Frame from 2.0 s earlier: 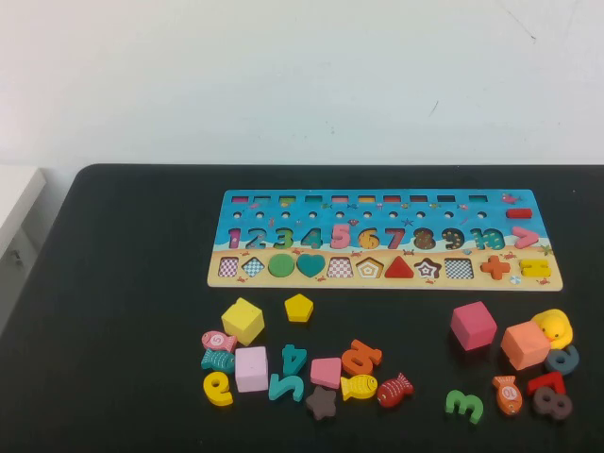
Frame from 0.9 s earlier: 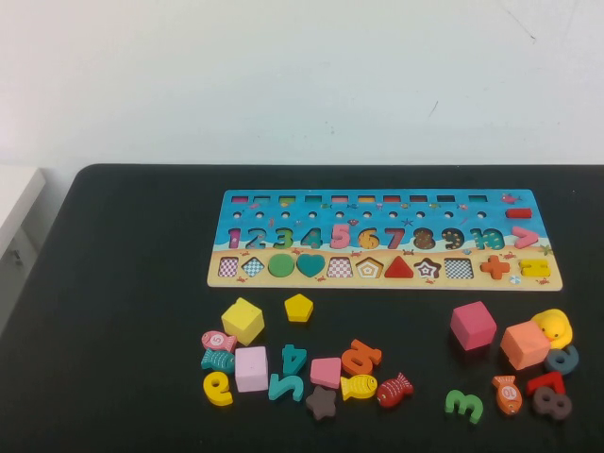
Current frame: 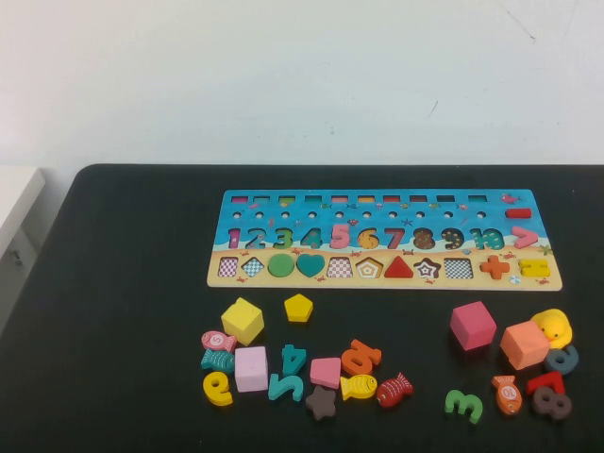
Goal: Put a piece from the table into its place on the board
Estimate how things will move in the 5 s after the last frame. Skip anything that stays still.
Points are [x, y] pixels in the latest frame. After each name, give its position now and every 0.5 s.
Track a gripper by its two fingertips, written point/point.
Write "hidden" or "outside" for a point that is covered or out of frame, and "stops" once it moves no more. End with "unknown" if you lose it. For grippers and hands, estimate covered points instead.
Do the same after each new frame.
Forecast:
black robot gripper: outside outside outside outside outside [322, 298]/[289, 285] [314, 317]/[267, 299] [315, 319]/[273, 302] [311, 318]/[281, 304] [312, 318]/[287, 304] [309, 310]/[287, 297]

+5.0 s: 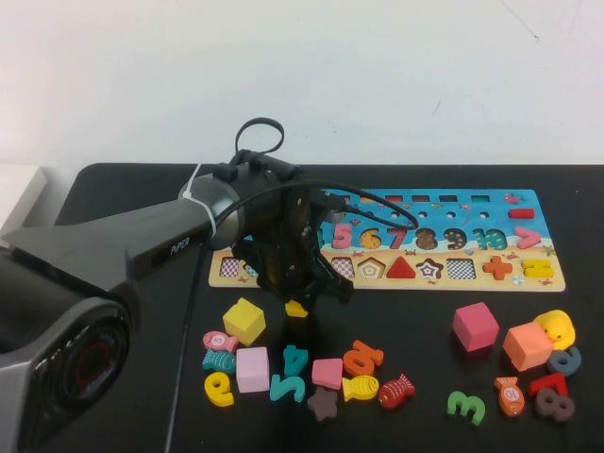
yellow pentagon piece: [298, 303] [299, 303] [299, 304] [298, 305] [298, 306] [329, 283] [359, 259] [364, 253] [360, 252] [360, 261] [372, 258]
black robot gripper: [309, 310]/[287, 297] [302, 310]/[292, 296] [304, 311]/[290, 298] [308, 314]/[286, 300] [311, 315]/[284, 302] [340, 291]/[316, 279] [369, 266]/[347, 256] [373, 260]/[354, 248] [367, 262]/[352, 248] [367, 270]/[351, 256] [380, 267]/[364, 254]

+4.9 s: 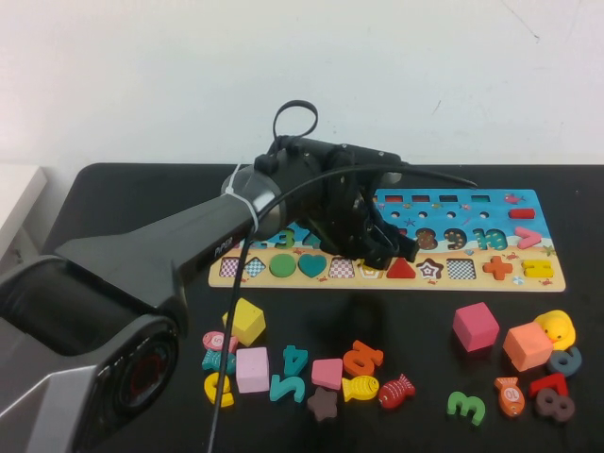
black robot gripper: [379, 268]/[363, 255] [380, 264]/[367, 249] [381, 269]/[365, 254] [382, 274]/[364, 258] [384, 274]/[365, 259] [393, 254]/[377, 247] [390, 275]/[377, 267] [389, 266]/[377, 259] [388, 259]/[377, 253] outside outside

